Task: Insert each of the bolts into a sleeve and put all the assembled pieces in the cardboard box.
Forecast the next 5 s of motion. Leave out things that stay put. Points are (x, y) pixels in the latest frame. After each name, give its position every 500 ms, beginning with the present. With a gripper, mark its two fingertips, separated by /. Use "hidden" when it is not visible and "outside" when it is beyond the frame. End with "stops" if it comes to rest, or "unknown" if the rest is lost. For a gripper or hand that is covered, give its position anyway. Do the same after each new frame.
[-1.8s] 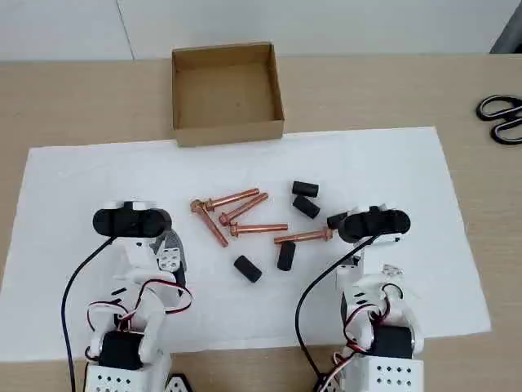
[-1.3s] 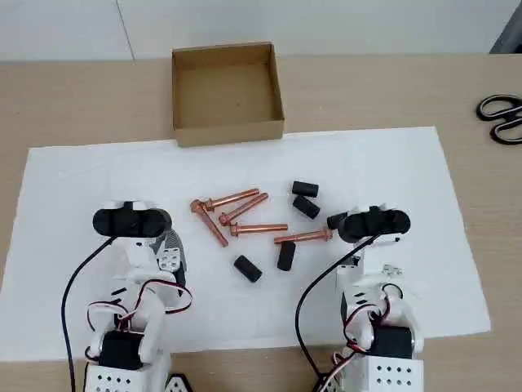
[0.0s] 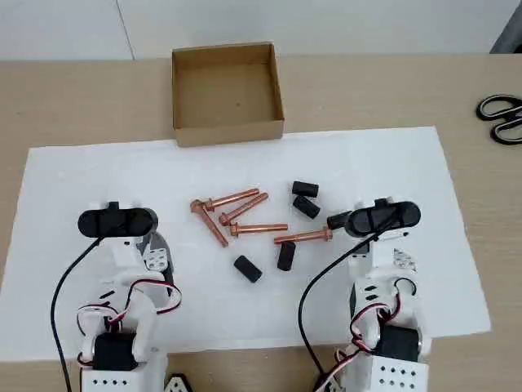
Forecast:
left gripper: (145, 213)/(152, 213) (128, 209)/(135, 209) (130, 185)/(137, 185) (168, 185)/(175, 185) (191, 189)/(201, 189) (193, 201)/(208, 198) (194, 212)/(214, 207) (192, 219)/(217, 206) (195, 221)/(219, 207) (199, 222)/(218, 210) (201, 221)/(211, 216)
right gripper: (370, 216)/(377, 215) (381, 212)/(387, 212) (370, 222)/(377, 221) (371, 227)/(377, 226) (371, 230)/(378, 229) stops

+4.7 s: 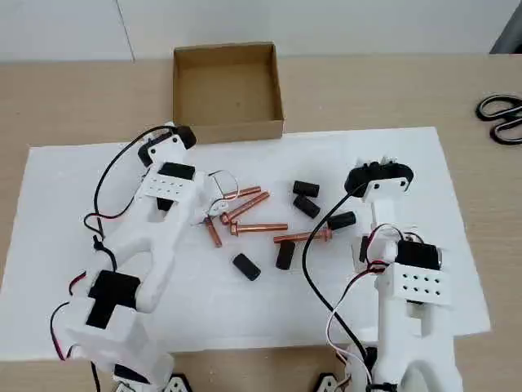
copper bolt: (209, 223) (207, 224) (195, 219) (191, 218) (192, 219) (192, 220) (193, 218) (184, 221) stops
left gripper: (201, 220)/(212, 215) (201, 221)/(210, 217) (189, 216)/(198, 213) (185, 215)/(194, 212) (185, 216)/(194, 212) (185, 216)/(194, 212) (186, 214)/(195, 211) (177, 217)/(186, 214) stops
right gripper: (368, 229)/(382, 228) (368, 229)/(382, 228) (358, 212)/(372, 209) (347, 206)/(360, 198) (342, 212)/(353, 201) (339, 217)/(351, 204) (318, 198)/(330, 188) (290, 189)/(306, 185) (265, 214)/(282, 211) (266, 227)/(284, 227) (267, 240)/(287, 244)

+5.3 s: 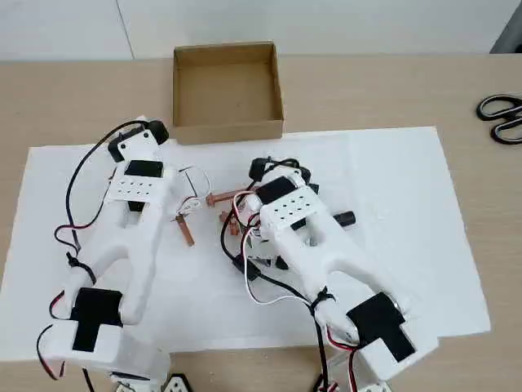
copper bolt: (182, 222) (182, 222) (182, 222) (182, 222) (182, 222) (182, 219) (184, 205) (187, 190) (194, 173) (220, 145) (246, 136)
black sleeve: (285, 255) (285, 255) (285, 255) (284, 256) (282, 248) (283, 225) (289, 219) (295, 214) (299, 210) (292, 213) (288, 216)
left gripper: (175, 218)/(184, 215) (175, 218)/(184, 215) (175, 218)/(184, 215) (175, 218)/(184, 215) (175, 218)/(184, 215) (176, 215)/(185, 212) (178, 201)/(188, 198) (181, 188)/(190, 185) (188, 171)/(198, 168) (215, 142)/(225, 140) (241, 132)/(252, 132)
right gripper: (270, 250)/(291, 254) (270, 249)/(293, 254) (272, 249)/(293, 255) (274, 253)/(293, 257) (275, 245)/(291, 249) (275, 222)/(292, 225) (281, 217)/(298, 217) (287, 213)/(304, 209) (290, 209)/(308, 204) (281, 211)/(302, 204) (276, 213)/(297, 206)

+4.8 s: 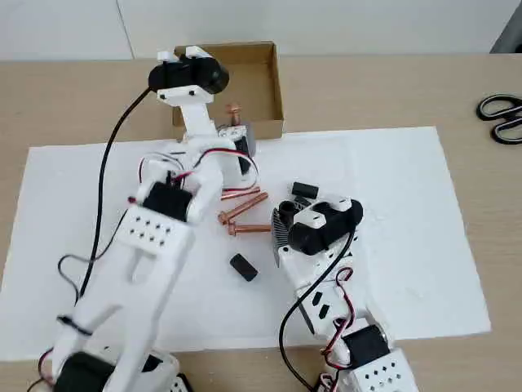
copper bolt: (236, 127) (261, 148) (278, 163) (279, 172) (280, 181) (281, 189) (282, 189) (284, 189) (283, 191) (283, 206) (286, 188)
black sleeve: (288, 215) (287, 218) (292, 218) (291, 219) (289, 219) (288, 220) (287, 219) (286, 219) (285, 219) (286, 219) (289, 192)
left gripper: (231, 124)/(241, 122) (256, 144)/(267, 145) (273, 159)/(285, 162) (274, 168)/(286, 171) (276, 177)/(287, 180) (277, 185)/(288, 188) (278, 185)/(289, 187) (279, 185)/(290, 187) (278, 187)/(290, 190) (271, 187)/(297, 193) (252, 182)/(287, 188)
right gripper: (277, 212)/(298, 205) (276, 215)/(297, 208) (281, 216)/(303, 209) (280, 216)/(301, 210) (279, 217)/(300, 210) (278, 217)/(299, 211) (277, 217)/(298, 210) (276, 216)/(297, 210) (275, 216)/(296, 210) (276, 217)/(298, 210) (280, 190)/(300, 184)

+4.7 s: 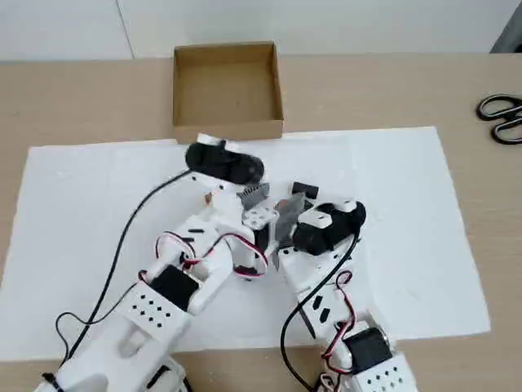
copper bolt: (283, 215) (288, 171) (294, 127) (299, 83) (260, 87) (261, 92) (258, 96) hidden hidden hidden (279, 100)
black sleeve: (286, 220) (291, 174) (295, 128) (299, 82) (260, 87) (261, 91) (258, 95) hidden hidden hidden (279, 99)
left gripper: (268, 185)/(303, 194) (241, 180)/(277, 184) (214, 175)/(250, 174) (188, 169)/(224, 164) (182, 167)/(219, 162) (182, 167)/(219, 162) (182, 167)/(219, 162) (182, 167)/(219, 162) (182, 167)/(219, 162) (182, 168)/(219, 163) (183, 171)/(219, 167)
right gripper: (277, 217)/(299, 211) (282, 172)/(302, 167) (286, 126)/(305, 122) (290, 80)/(308, 78) (252, 86)/(268, 82) (253, 91)/(269, 88) (250, 94)/(266, 91) (252, 87)/(282, 78) (249, 69)/(287, 60) (263, 49)/(308, 40) (298, 19)/(356, 10)

